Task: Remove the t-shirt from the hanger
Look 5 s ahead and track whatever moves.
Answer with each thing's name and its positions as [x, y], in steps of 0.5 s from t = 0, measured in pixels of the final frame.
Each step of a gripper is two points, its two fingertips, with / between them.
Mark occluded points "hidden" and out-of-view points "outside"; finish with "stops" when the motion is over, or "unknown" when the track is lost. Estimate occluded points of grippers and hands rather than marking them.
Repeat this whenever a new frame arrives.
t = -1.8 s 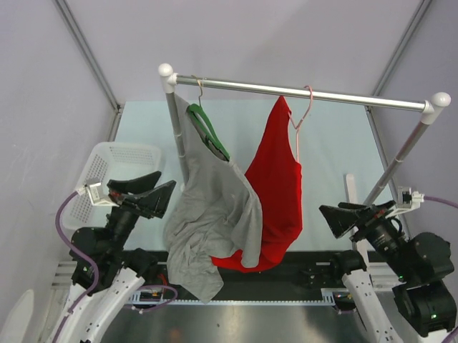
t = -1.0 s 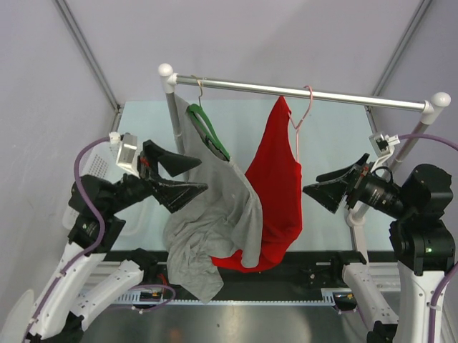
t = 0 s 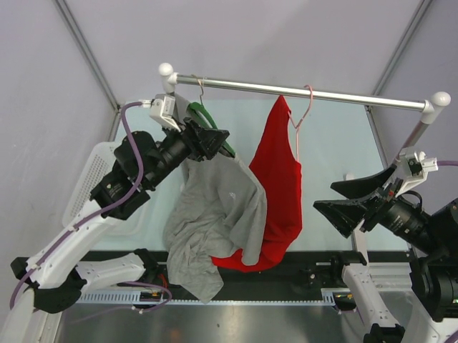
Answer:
green hanger: [208, 129] [218, 132] [227, 135] [236, 136] [235, 139] [226, 140] [228, 140] [231, 139] [228, 141] [228, 143] [231, 141]
robot's left gripper: [214, 130]/[228, 131] [232, 134]/[236, 135] [240, 143]/[243, 144] [250, 146]/[252, 148] [247, 152]/[249, 154] [238, 155]/[240, 158] [241, 155]/[243, 158] [244, 154]/[246, 156] [244, 154]/[246, 156] [228, 156]/[236, 173] [231, 211]/[234, 231]
robot's right gripper: [316, 198]/[332, 182] [313, 209]/[324, 189] [300, 186]/[308, 173] [302, 173]/[304, 158] [249, 185]/[258, 171] [235, 155]/[257, 146] [230, 140]/[242, 137] [230, 135]/[237, 134] [234, 133]/[234, 133] [235, 136]/[235, 136] [241, 133]/[241, 133]

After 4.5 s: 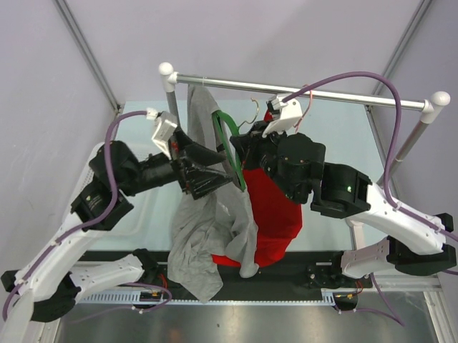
green hanger: [228, 143] [231, 141] [232, 140] [231, 142] [232, 142] [233, 141] [237, 140] [239, 140] [238, 143] [240, 148] [242, 147]
robot's left gripper: [226, 158]/[234, 176] [232, 214]/[235, 234] [240, 219]/[243, 229] [242, 222]/[246, 237] [245, 230]/[248, 238] [247, 236]/[247, 236] [241, 241]/[241, 241] [241, 245]/[241, 245] [242, 245]/[242, 245] [236, 235]/[236, 235] [227, 208]/[234, 228]
robot's right gripper: [235, 136]/[235, 136] [241, 133]/[241, 133] [240, 133]/[240, 133] [239, 134]/[239, 134] [240, 136]/[240, 136] [239, 136]/[239, 136] [245, 128]/[245, 128] [247, 124]/[247, 124] [245, 125]/[245, 125] [246, 127]/[246, 127] [250, 126]/[250, 126]

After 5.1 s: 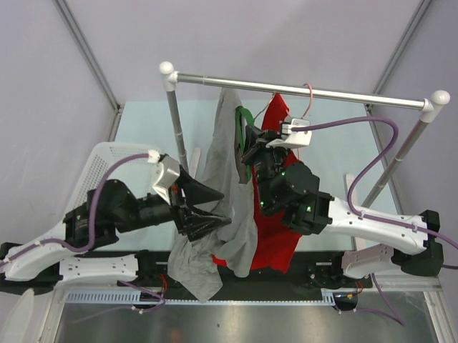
gray t-shirt: [218, 209] [217, 210] [217, 210] [217, 210] [217, 211] [217, 214] [217, 214] [217, 215] [218, 218] [217, 221] [217, 222]
green hanger: [243, 146] [238, 150] [237, 150] [237, 151] [239, 152] [243, 154] [244, 154] [250, 157] [256, 166] [258, 177] [260, 180]
robot's left gripper: [226, 197]/[233, 219] [240, 179]/[249, 199] [243, 184]/[248, 200] [245, 196]/[246, 199] [254, 211]/[254, 211] [255, 229]/[255, 229] [250, 232]/[250, 232] [247, 232]/[247, 232] [239, 211]/[239, 211] [237, 185]/[237, 185] [228, 169]/[240, 177]
robot's right gripper: [251, 126]/[251, 126] [245, 131]/[245, 131] [243, 132]/[243, 132] [244, 131]/[244, 131] [244, 129]/[244, 129] [248, 129]/[248, 129] [249, 130]/[249, 130] [254, 129]/[254, 129] [262, 136]/[262, 136] [261, 147]/[261, 147] [258, 150]/[258, 150]

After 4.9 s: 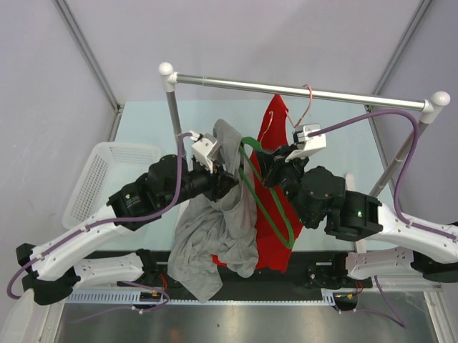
green hanger: [260, 180] [259, 181] [259, 182] [270, 186] [273, 190] [278, 192] [276, 192] [274, 192] [276, 192] [277, 193] [286, 192]
robot's left gripper: [233, 176]/[238, 179] [224, 150]/[241, 159] [229, 144]/[232, 146] [225, 138]/[225, 138] [217, 135]/[217, 135] [213, 135]/[213, 135] [208, 134]/[208, 134] [211, 136]/[211, 136] [218, 150]/[231, 157] [207, 150]/[225, 157] [221, 147]/[222, 147]
robot's right gripper: [259, 149]/[259, 149] [255, 153]/[255, 153] [255, 156]/[255, 156] [270, 160]/[270, 160] [274, 166]/[274, 166] [279, 169]/[279, 169] [275, 168]/[275, 168] [280, 168]/[280, 168] [276, 167]/[276, 167] [276, 168]/[276, 168] [286, 171]/[286, 171]

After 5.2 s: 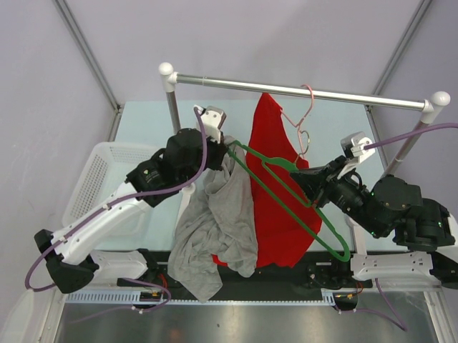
green hanger: [290, 192] [284, 189] [274, 184] [254, 166] [239, 146] [229, 134] [220, 135] [223, 137] [217, 138] [213, 138] [217, 136]
robot's left gripper: [225, 146]/[225, 146] [211, 142]/[211, 142] [205, 153]/[213, 156] [184, 171]/[195, 175] [188, 180]/[199, 185] [184, 186]/[204, 194] [184, 189]/[205, 195] [188, 200]/[210, 205] [194, 212]/[217, 211] [199, 217]/[220, 213] [206, 220]/[212, 218]
robot's right gripper: [293, 171]/[293, 171] [295, 170]/[295, 170] [278, 161]/[278, 161] [251, 138]/[251, 138] [239, 117]/[239, 117] [225, 111]/[225, 111] [211, 109]/[217, 108] [214, 123]/[244, 118] [246, 148]/[277, 140] [258, 150]/[286, 144] [253, 155]/[281, 148]

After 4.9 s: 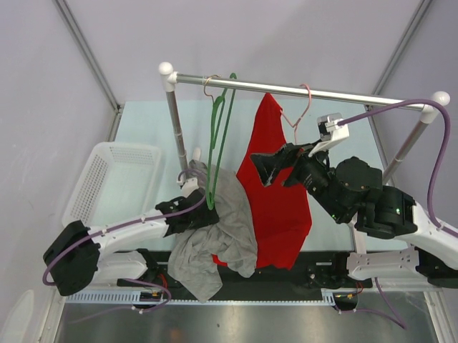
gray t-shirt: [214, 230] [213, 230] [209, 229] [207, 229] [206, 229] [207, 228] [204, 222] [176, 196] [155, 181] [130, 144] [116, 136]
robot's left gripper: [201, 221]/[217, 217] [207, 214]/[207, 214] [187, 196]/[187, 196] [162, 211]/[177, 202] [172, 233]/[196, 223] [188, 242]/[201, 236] [189, 222]/[189, 222] [146, 185]/[146, 185] [124, 148]/[124, 148] [82, 101]/[82, 101] [64, 87]/[64, 87]
robot's right gripper: [253, 154]/[282, 146] [258, 157]/[287, 150] [260, 156]/[289, 150] [259, 155]/[288, 150] [259, 157]/[287, 151] [258, 158]/[286, 152] [258, 158]/[286, 152] [254, 158]/[282, 151] [254, 157]/[282, 150] [260, 155]/[288, 148] [265, 151]/[294, 145]

